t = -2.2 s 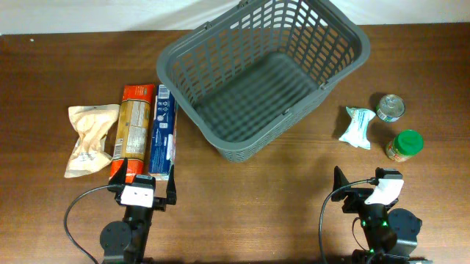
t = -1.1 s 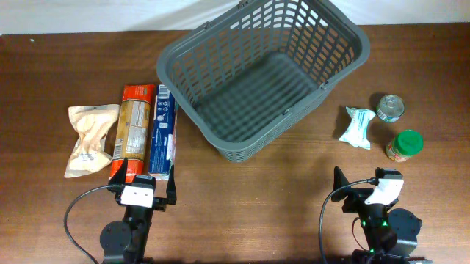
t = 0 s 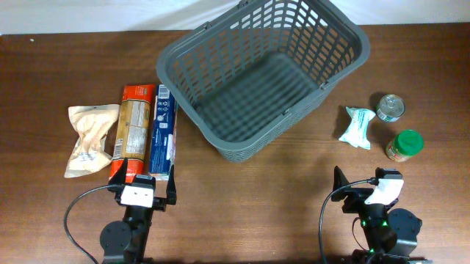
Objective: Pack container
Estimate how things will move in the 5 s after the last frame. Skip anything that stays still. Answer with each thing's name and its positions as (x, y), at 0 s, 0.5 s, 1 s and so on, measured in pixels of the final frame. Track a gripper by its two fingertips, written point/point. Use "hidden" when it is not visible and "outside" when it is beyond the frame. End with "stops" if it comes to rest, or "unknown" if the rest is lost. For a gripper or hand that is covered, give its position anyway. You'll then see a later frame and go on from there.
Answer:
grey plastic basket: (263, 77) (263, 77) (263, 77) (263, 77) (263, 77) (263, 77) (263, 77) (263, 77) (260, 74) (257, 68) (257, 64)
robot's left gripper: (131, 158)/(171, 165) (135, 158)/(175, 166) (110, 137)/(156, 144) (82, 83)/(126, 87) (104, 77)/(144, 84) stops
robot's right gripper: (338, 168)/(374, 169) (337, 167)/(373, 168) (350, 155)/(388, 159) (381, 78)/(427, 84) (374, 23)/(414, 33) (359, 22)/(392, 28) (340, 32)/(373, 30) (337, 32)/(356, 29) (342, 39)/(347, 38) (343, 49)/(347, 49) (343, 59)/(347, 59)

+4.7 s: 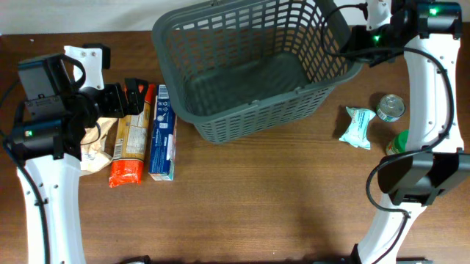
grey plastic basket: (256, 66) (257, 62) (262, 59) (268, 60) stops
long blue tissue pack: (163, 132) (163, 132) (163, 132) (163, 132) (163, 132) (163, 132) (163, 132) (163, 132) (149, 109) hidden (246, 4)
robot's left gripper: (106, 78)/(145, 83) (106, 78)/(145, 83) (106, 78)/(145, 83) (106, 78)/(145, 83) (106, 77)/(145, 82) (107, 76)/(146, 81) (143, 124)/(166, 125) (159, 140)/(177, 144) (158, 135)/(163, 136) outside outside
robot's right gripper: (343, 55)/(347, 56) (342, 62)/(346, 63) (345, 70)/(348, 72) (344, 62)/(368, 68) outside/(451, 4) outside outside (464, 81)/outside stops

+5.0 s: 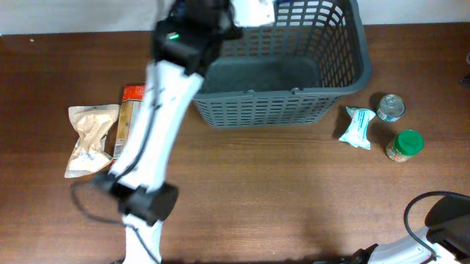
long blue tissue pack: (246, 4) (269, 48) (262, 62) stops
orange spaghetti packet: (132, 135) (132, 135) (132, 135) (132, 135) (132, 135) (132, 134) (127, 119) (106, 53) (233, 9) (266, 50) (262, 77)
robot's left gripper: outside (258, 43)/(257, 49) outside/(257, 31) (87, 53)/(121, 67) (118, 129)/(144, 132) (126, 139)/(153, 142) (136, 140)/(137, 140) (108, 61)/(109, 61) outside (261, 54)/(261, 55) (255, 45)/(258, 76)

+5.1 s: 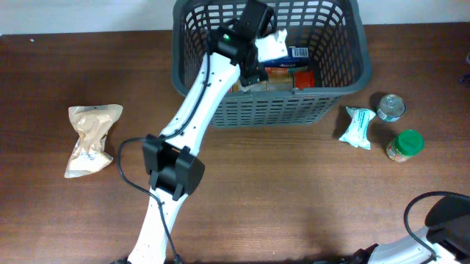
beige pouch: (92, 140) (92, 140) (92, 140) (92, 140) (88, 130) (122, 85) (222, 9) (286, 45) (286, 77) (284, 86) (281, 92)
robot's left gripper: (251, 35)/(258, 70) outside/(106, 15) (67, 118)/(103, 123) (87, 139)/(117, 141) (98, 143)/(98, 143) (64, 52)/(64, 52) outside (273, 46)/(273, 46) (271, 69)/(271, 69) (287, 80)/(287, 81) (285, 35)/(294, 71)

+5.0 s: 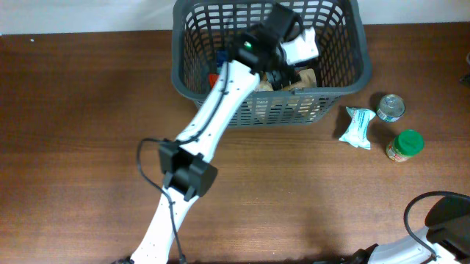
green-lidded jar: (404, 145) (404, 145) (404, 145) (404, 145) (404, 145) (404, 145) (404, 145) (413, 133) (367, 98) (321, 63) (303, 58)
robot's left gripper: (285, 35)/(294, 71) outside (53, 27)/(101, 34) (62, 41)/(107, 47) stops
robot's right gripper: (463, 80)/outside outside outside (406, 119)/(437, 142) (393, 133)/(421, 155) (387, 136)/(413, 158) (391, 140)/(408, 154) (405, 122)/(422, 137) (404, 24)/(431, 32) (301, 36)/(324, 34) (295, 65)/(315, 64)

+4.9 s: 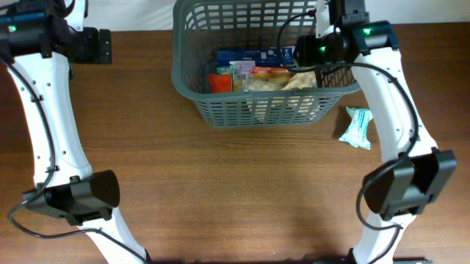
green-lidded jar: (304, 54) (300, 76) stops
small tin can: hidden hidden (391, 108) (391, 108) (391, 108) (391, 108) (391, 108) (391, 109) (391, 110) (422, 46) hidden
robot's right gripper: (296, 56)/(317, 54) (288, 74)/(321, 71) (355, 13)/(402, 13) (435, 58)/(469, 77) (387, 86)/(413, 104) (382, 88)/(407, 106) (378, 97)/(403, 114) (380, 102)/(400, 116) (380, 105)/(398, 117) (417, 35)/(439, 50) (320, 8)/(351, 5)

